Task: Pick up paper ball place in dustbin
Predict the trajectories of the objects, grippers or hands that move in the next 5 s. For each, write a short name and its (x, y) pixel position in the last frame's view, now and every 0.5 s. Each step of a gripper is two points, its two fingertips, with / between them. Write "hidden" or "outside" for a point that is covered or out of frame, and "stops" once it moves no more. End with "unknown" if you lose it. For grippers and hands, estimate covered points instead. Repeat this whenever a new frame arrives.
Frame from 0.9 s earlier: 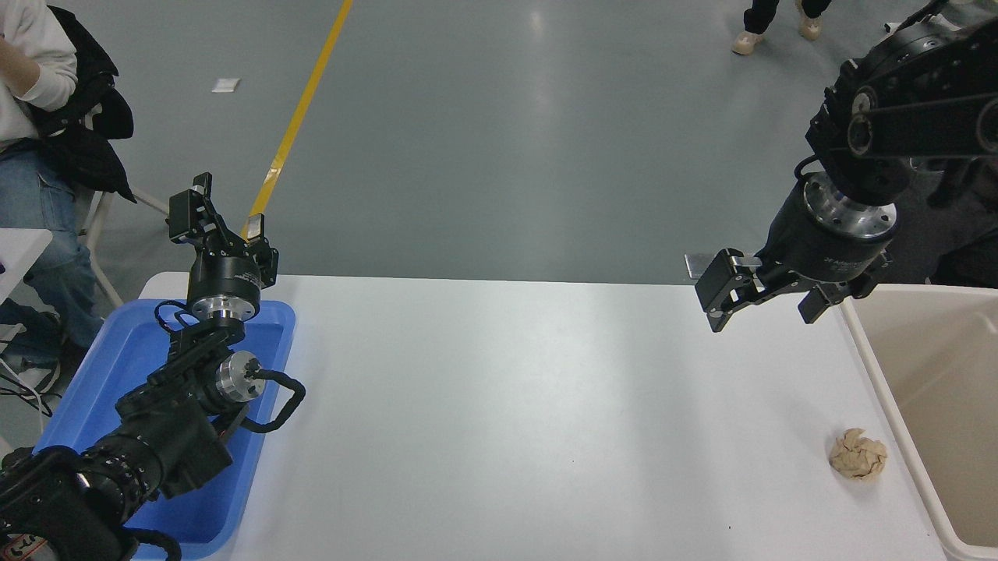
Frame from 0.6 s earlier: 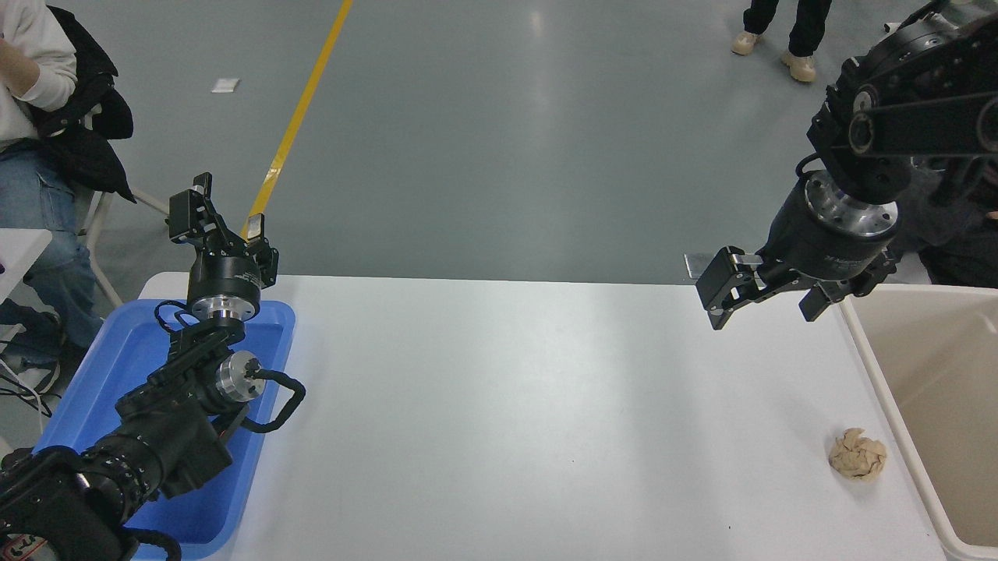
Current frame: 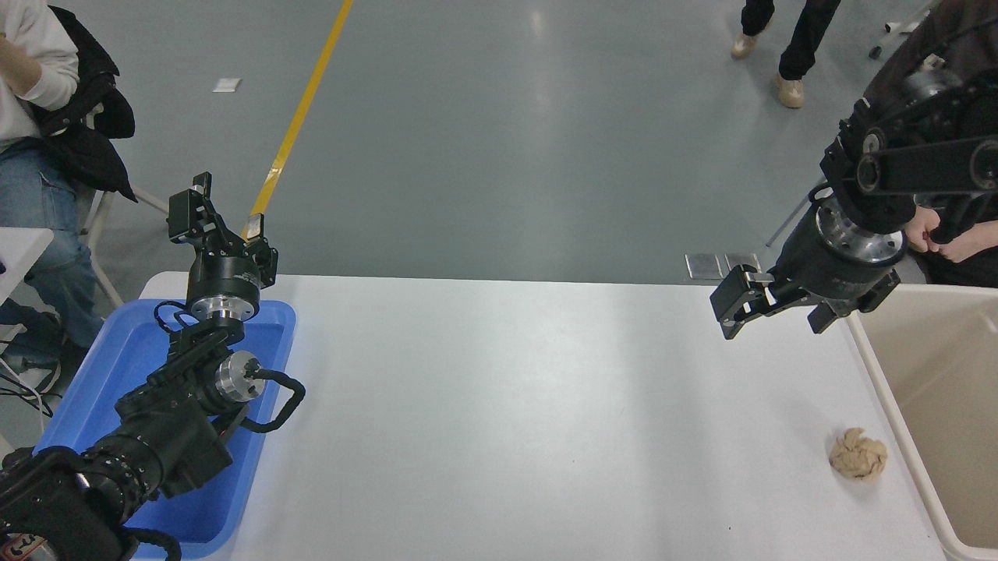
crumpled brown paper ball: (858, 455) (858, 455) (858, 455) (858, 455) (863, 454) (886, 433) (945, 353) hidden hidden hidden (996, 397)
right gripper: (727, 335)/(817, 329) (821, 369)/(907, 366) (842, 406)/(911, 404) (835, 430)/(888, 437) (835, 445)/(864, 457) (851, 423)/(868, 437) (903, 343)/(922, 357) outside outside outside (951, 402)/(970, 404)

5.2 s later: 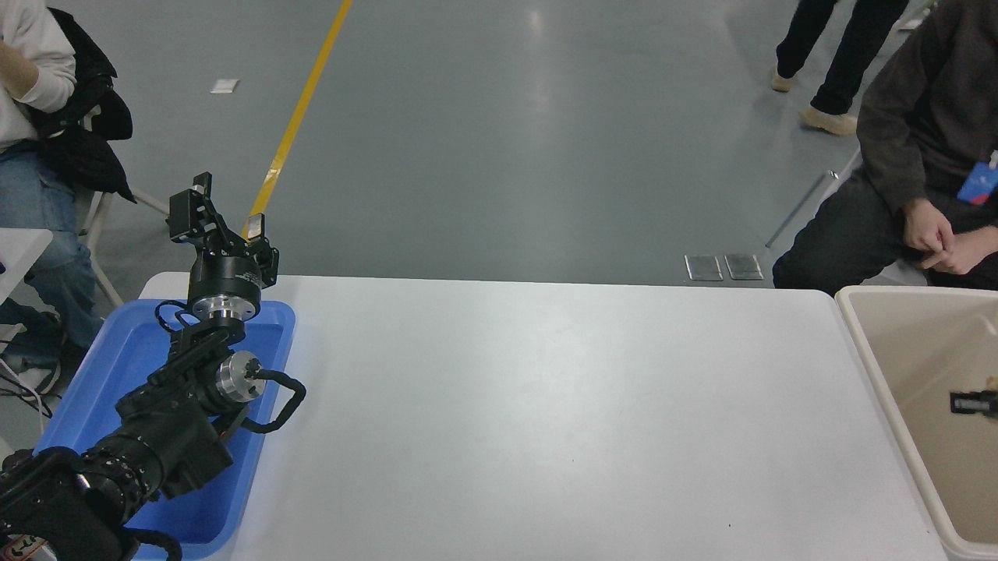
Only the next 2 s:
crumpled brown paper ball: (996, 397) (969, 411) hidden hidden hidden
right gripper: (951, 402)/(970, 404) (925, 414)/(945, 411) (908, 387)/(946, 396) (832, 293)/(853, 340) (775, 246)/(763, 307)

